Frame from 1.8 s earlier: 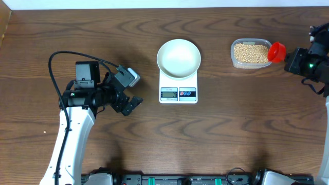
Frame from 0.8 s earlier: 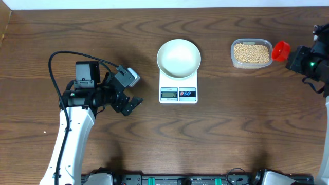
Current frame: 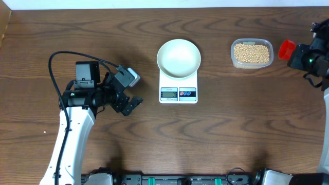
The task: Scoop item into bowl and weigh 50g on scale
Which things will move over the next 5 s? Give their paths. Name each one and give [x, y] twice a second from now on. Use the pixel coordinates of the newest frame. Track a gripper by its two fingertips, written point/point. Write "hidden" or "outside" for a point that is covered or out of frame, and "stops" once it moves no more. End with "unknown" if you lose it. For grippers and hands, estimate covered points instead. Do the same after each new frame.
robot's left gripper: [125, 83]/[141, 100] [125, 83]/[141, 100] [125, 83]/[141, 100] [125, 83]/[141, 100] [125, 83]/[141, 100] [126, 80]/[142, 98] [130, 80]/[146, 99] [132, 82]/[147, 100] [132, 83]/[147, 101] [132, 85]/[147, 103] [132, 82]/[146, 100]

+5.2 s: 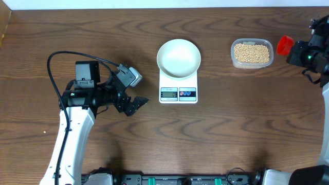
red measuring scoop: [286, 46] [280, 48] [274, 50] [268, 52] [264, 53] [260, 54] [256, 54] [254, 54] [253, 54] [254, 54] [255, 52]
robot's right gripper: [293, 49]/[293, 49] [293, 47]/[293, 47] [275, 45]/[275, 45] [270, 51]/[270, 51] [267, 55]/[267, 55] [257, 57]/[257, 57] [255, 59]/[255, 59] [255, 61]/[255, 61] [258, 60]/[258, 60] [262, 61]/[262, 61] [268, 59]/[268, 59]

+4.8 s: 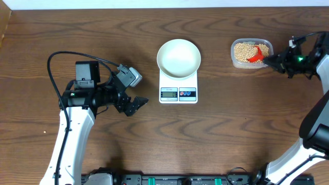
red measuring scoop: [255, 53] [256, 51] [256, 45] [246, 39] [225, 37] [206, 37] [198, 44] [190, 52] [184, 58] [184, 54] [185, 49]
robot's right gripper: [265, 60]/[265, 60] [269, 58]/[269, 58] [268, 54]/[268, 54] [269, 46]/[269, 46] [247, 40]/[247, 40] [215, 45]/[215, 45] [205, 54]/[205, 54] [204, 55]/[204, 55] [198, 63]/[198, 63] [196, 63]/[196, 63] [198, 56]/[198, 56]

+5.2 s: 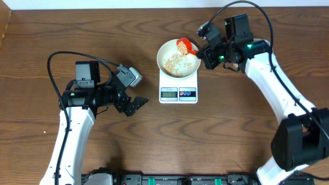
red measuring scoop: [186, 47] [183, 46] [188, 41] [205, 31] [246, 39] [263, 48] [261, 51] [259, 54] [256, 54] [255, 54] [262, 49]
robot's right gripper: [197, 54]/[197, 54] [194, 56]/[194, 56] [196, 53]/[196, 53] [216, 42]/[216, 42] [257, 49]/[257, 49] [269, 56]/[269, 56] [268, 60]/[268, 60] [261, 62]/[261, 62] [254, 62]/[254, 62] [266, 62]/[266, 62] [275, 59]/[275, 59]

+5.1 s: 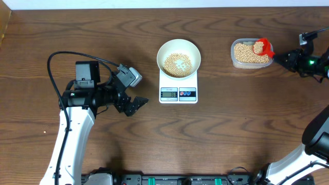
red measuring scoop: [264, 48] [249, 37] [221, 32] [193, 38] [185, 46] [183, 49] [182, 51] [181, 52] [180, 53] [180, 52] [182, 51]
robot's right gripper: [274, 57]/[274, 57] [260, 49]/[260, 49] [234, 40]/[234, 40] [208, 47]/[208, 47] [198, 54]/[198, 54] [193, 58]/[193, 58] [194, 58]/[194, 58] [192, 60]/[192, 60] [192, 60]/[192, 60] [192, 60]/[192, 60] [196, 57]/[196, 57]

